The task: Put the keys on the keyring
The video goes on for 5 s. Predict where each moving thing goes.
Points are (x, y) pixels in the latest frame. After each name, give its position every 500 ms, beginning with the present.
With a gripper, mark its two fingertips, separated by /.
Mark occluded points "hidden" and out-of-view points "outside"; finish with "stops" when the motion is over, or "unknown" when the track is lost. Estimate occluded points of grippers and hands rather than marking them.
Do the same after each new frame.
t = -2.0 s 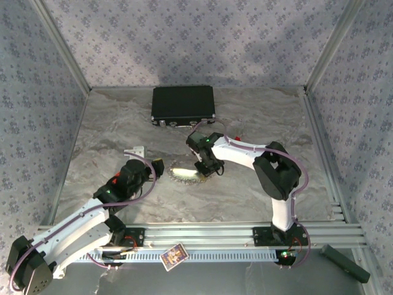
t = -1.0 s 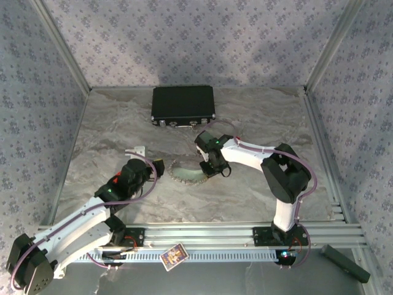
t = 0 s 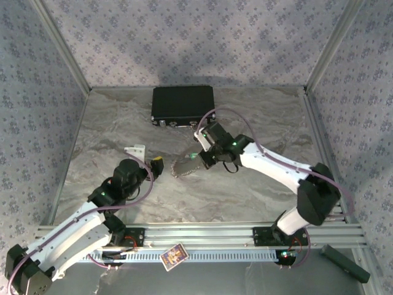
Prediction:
large metal keyring plate: (187, 165) (191, 172) (192, 176) (190, 178) (190, 181) (191, 182) (193, 183) stops
green-headed key: (193, 156) hidden hidden hidden (194, 176) stops
robot's left gripper: (146, 156)/(160, 158) (160, 152)/(168, 158) (178, 155)/(181, 161) (186, 165)/(188, 169) (189, 167)/(190, 171) (190, 172)/(190, 172) (190, 173)/(190, 173) (191, 173)/(191, 173) (190, 173)/(190, 173) (192, 174)/(192, 174) (192, 176)/(192, 176)
robot's right gripper: (204, 156)/(204, 156) (193, 156)/(193, 156) (191, 164)/(191, 164) (191, 166)/(191, 166) (190, 169)/(190, 169) (190, 172)/(192, 163) (200, 178)/(204, 167) (196, 184)/(198, 174) (198, 191)/(198, 181) (197, 179)/(198, 174) (197, 178)/(197, 172)

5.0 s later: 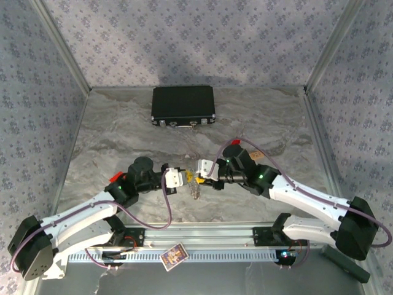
large metal keyring plate: (195, 185) (195, 185) (195, 186) (194, 183) (192, 176) (185, 168) (151, 161) (122, 164) (114, 168) (111, 165) (115, 162)
green-headed key: (192, 176) (192, 176) (192, 176) (192, 175) (191, 167) hidden hidden hidden (101, 152) hidden hidden
red-headed key: hidden hidden hidden hidden hidden hidden (144, 167) (144, 167) (143, 167) (145, 169) (156, 172)
robot's left gripper: (192, 176)/(192, 176) (192, 176)/(192, 176) (192, 174)/(192, 177) (192, 175)/(192, 175) (191, 168)/(191, 168) (183, 156)/(183, 156) (146, 143)/(146, 143) (110, 149)/(110, 149) (105, 152)/(105, 152) stops
robot's right gripper: (197, 178)/(197, 172) (196, 177)/(196, 176) (195, 178)/(195, 177) (205, 176)/(207, 166) (210, 168)/(218, 157) (209, 162)/(218, 154) (194, 161)/(203, 154) (157, 159)/(165, 155) (143, 163)/(149, 160) (148, 162)/(151, 161) (152, 162)/(152, 162)

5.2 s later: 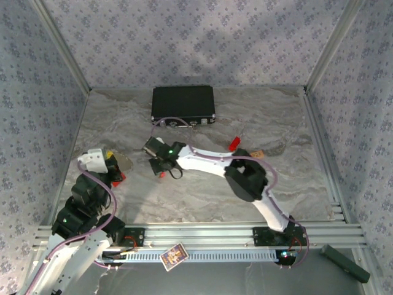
large metal keyring plate: (119, 163) (151, 167) (176, 181) (183, 185) (182, 179) stops
red-headed key: (162, 174) (203, 193) (208, 198) (208, 195) (203, 184) stops
robot's left gripper: (111, 153)/(111, 153) (146, 157)/(146, 157) (174, 172)/(174, 172) (178, 172)/(178, 172) (178, 169)/(178, 169) stops
robot's right gripper: (160, 164)/(160, 164) (193, 177)/(193, 177) (211, 202)/(211, 202) (212, 190)/(212, 190) (207, 182)/(208, 182) stops

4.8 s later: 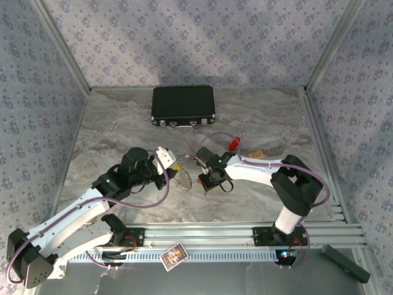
red-headed key: (202, 185) (202, 185) (202, 184) hidden hidden (199, 173) (191, 175) (189, 174) (187, 173) (187, 171) (187, 169)
robot's right gripper: (208, 183)/(208, 183) (208, 183)/(208, 183) (207, 183)/(208, 182) (208, 179)/(208, 179) (205, 165)/(205, 165) (198, 172)/(198, 171) (191, 173)/(191, 173) (189, 172)/(189, 171) (189, 169)/(189, 168) (190, 166)/(190, 166) (190, 165)/(191, 165)

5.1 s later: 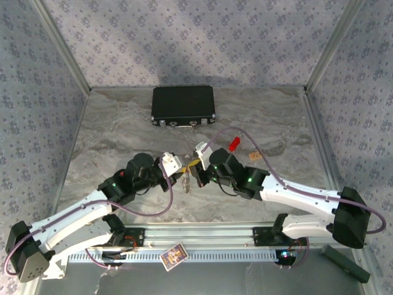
large metal keyring plate: (186, 180) (185, 180) (185, 181) (185, 181) (185, 181) (186, 182) (187, 183) (189, 184) (190, 185) stops
red-headed key: (187, 169) (187, 168) (188, 170) (189, 171) (188, 171) (188, 172) (189, 174) (190, 175) (191, 177) (192, 179) (193, 180)
robot's left gripper: (185, 168)/(185, 168) (184, 168)/(184, 168) (184, 169)/(184, 169) (184, 168)/(184, 169) (184, 169)/(184, 169) (184, 169)/(184, 169) (185, 169)/(185, 169) (188, 173)/(188, 173) (188, 174)/(188, 174) stops
robot's right gripper: (190, 165)/(190, 165) (189, 165)/(195, 161) (195, 166)/(201, 158) (191, 170)/(194, 165) (190, 168)/(192, 167) (189, 170)/(190, 169) (191, 169)/(196, 162) (190, 171)/(192, 163) (192, 175)/(193, 170) (192, 175)/(192, 175) (193, 175)/(193, 175)

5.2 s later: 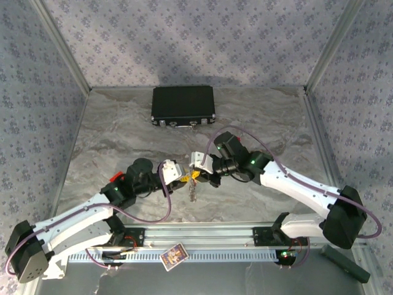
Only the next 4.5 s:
robot's left gripper: (187, 173)/(189, 177) (188, 176)/(188, 176) (189, 176)/(189, 176) (189, 176)/(189, 176) (189, 176)/(189, 176) (189, 177)/(189, 177) (189, 177)/(189, 177) (191, 177)/(191, 177) (195, 177)/(195, 177) (194, 169)/(196, 173)
robot's right gripper: (192, 176)/(192, 176) (193, 177)/(194, 168) (197, 177)/(200, 170) (194, 178)/(196, 174) (194, 177)/(194, 177) (193, 181)/(195, 177) (197, 180)/(198, 171) stops

